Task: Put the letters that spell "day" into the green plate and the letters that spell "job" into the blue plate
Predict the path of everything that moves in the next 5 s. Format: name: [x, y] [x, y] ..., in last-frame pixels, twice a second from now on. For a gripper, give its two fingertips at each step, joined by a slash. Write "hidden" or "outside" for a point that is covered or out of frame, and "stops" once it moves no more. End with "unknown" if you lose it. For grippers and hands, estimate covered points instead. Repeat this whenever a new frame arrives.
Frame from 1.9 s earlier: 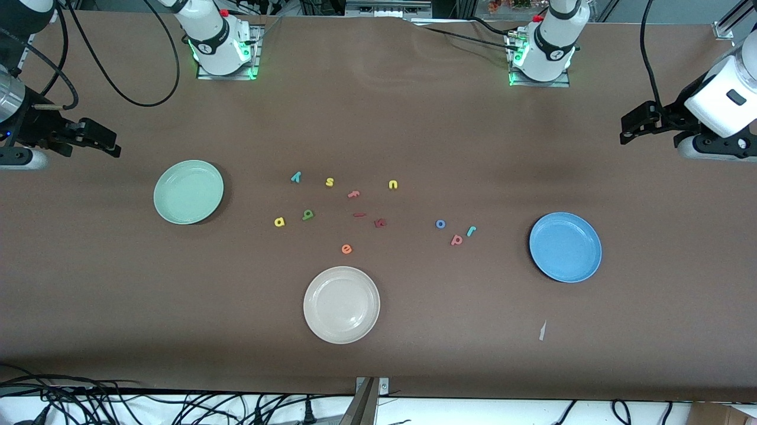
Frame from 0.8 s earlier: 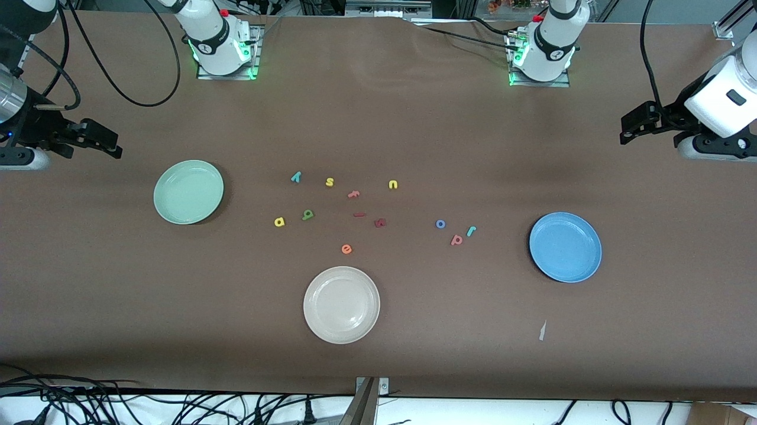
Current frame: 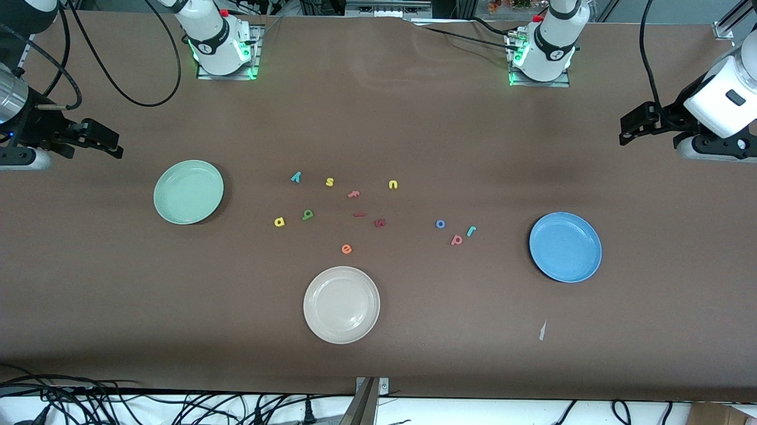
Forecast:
robot's left gripper: [622, 138]/[673, 139] [615, 139]/[665, 142] [600, 146]/[648, 150] [583, 159]/[630, 165] [565, 179]/[608, 183] [525, 197]/[564, 203] [505, 203]/[539, 209] [478, 207]/[509, 217] [471, 213]/[501, 226] [468, 213]/[496, 227] [462, 214]/[488, 228]
robot's right gripper: [75, 155]/[120, 155] [75, 155]/[120, 155] [75, 154]/[119, 155] [73, 154]/[119, 155] [73, 155]/[120, 155] [74, 155]/[120, 155] [75, 154]/[121, 155] [114, 156]/[156, 160] [192, 182]/[227, 189] [232, 207]/[262, 212] [257, 214]/[285, 217]

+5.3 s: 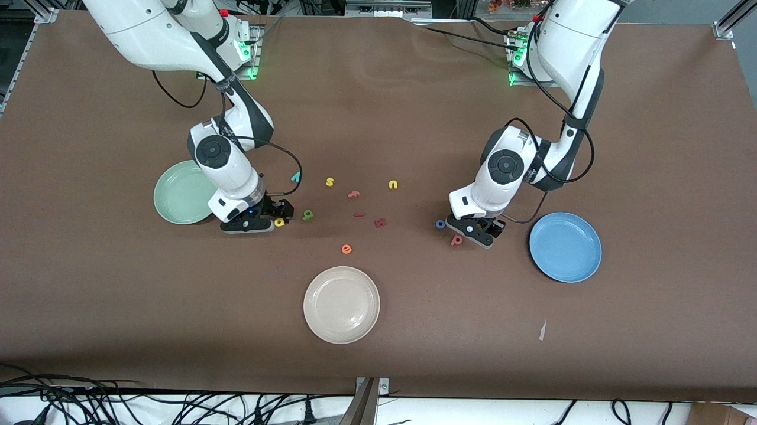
yellow letter a: [279, 222] hidden hidden hidden hidden hidden hidden [193, 195] stops
robot's left gripper: [463, 215]/[487, 228] [465, 220]/[483, 229] [468, 223]/[480, 230] [472, 226]/[476, 227] [482, 235]/[485, 237] [526, 236]/[530, 237] [554, 232]/[562, 237] [503, 225]/[527, 239] [459, 229]/[482, 241] [450, 230]/[474, 241] [455, 233]/[468, 239]
robot's right gripper: [256, 222]/[286, 221] [261, 228]/[288, 225] [269, 228]/[283, 226] [271, 229]/[279, 227] [236, 226]/[245, 225] [184, 205]/[193, 203] [176, 198]/[199, 193] [203, 192]/[235, 189] [267, 167]/[296, 174] [276, 173]/[303, 179] [282, 175]/[302, 179]

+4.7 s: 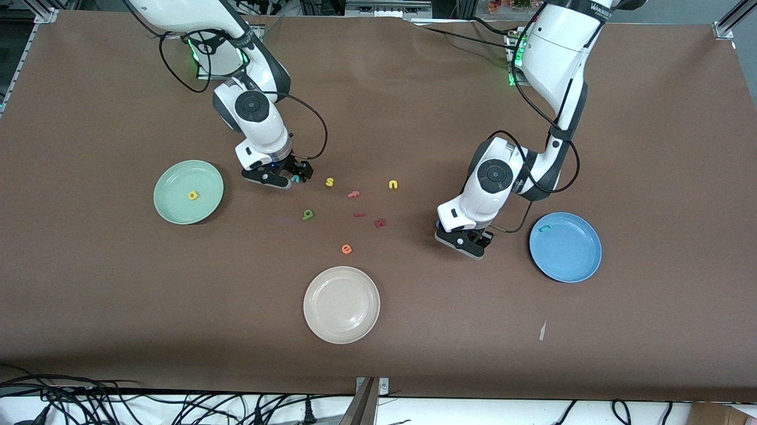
teal letter y: [296, 177] [296, 177] [296, 177] hidden hidden hidden hidden hidden hidden [209, 199] [209, 199]
robot's left gripper: [451, 230]/[473, 240] [455, 233]/[466, 238] [466, 241]/[475, 245] [536, 256]/[545, 260] [557, 252]/[574, 261] [537, 246]/[567, 263] [466, 229]/[493, 244] [433, 214]/[459, 225] [436, 215]/[454, 222] stops
robot's right gripper: [277, 173]/[304, 180] [283, 174]/[303, 179] [289, 177]/[300, 179] [288, 186]/[294, 187] [244, 194]/[250, 195] [201, 195]/[207, 196] [194, 194]/[213, 195] [214, 192]/[246, 196] [245, 195]/[271, 213] [282, 202]/[299, 218] [298, 205]/[312, 222]

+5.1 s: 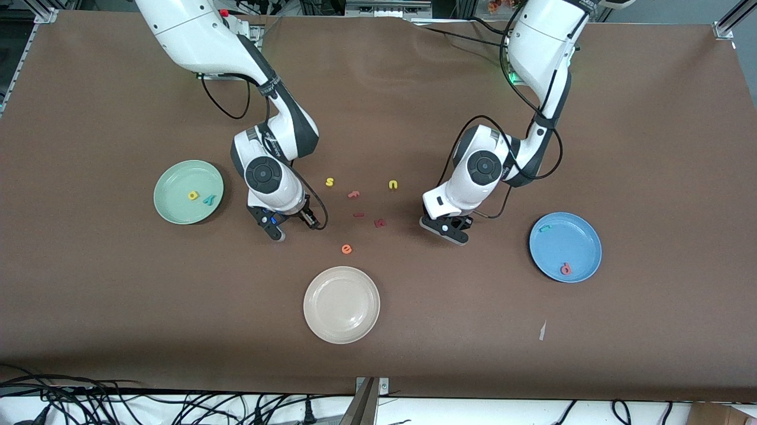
robot's left gripper: [434, 216]/[448, 222] [435, 217]/[447, 222] [438, 218]/[446, 222] [455, 231]/[464, 235] [534, 229]/[543, 233] [544, 221]/[565, 231] [545, 200]/[575, 214] [566, 178]/[601, 195] [633, 133]/[680, 155] [647, 113]/[701, 130] [640, 120]/[695, 131]
robot's right gripper: [298, 205]/[313, 222] [300, 206]/[313, 223] [304, 211]/[312, 220] [302, 208]/[308, 215] [254, 200]/[261, 205] [188, 189]/[197, 192] [176, 178]/[191, 182] [170, 184]/[201, 191] [153, 176]/[191, 181] [117, 156]/[161, 160] [83, 152]/[127, 154]

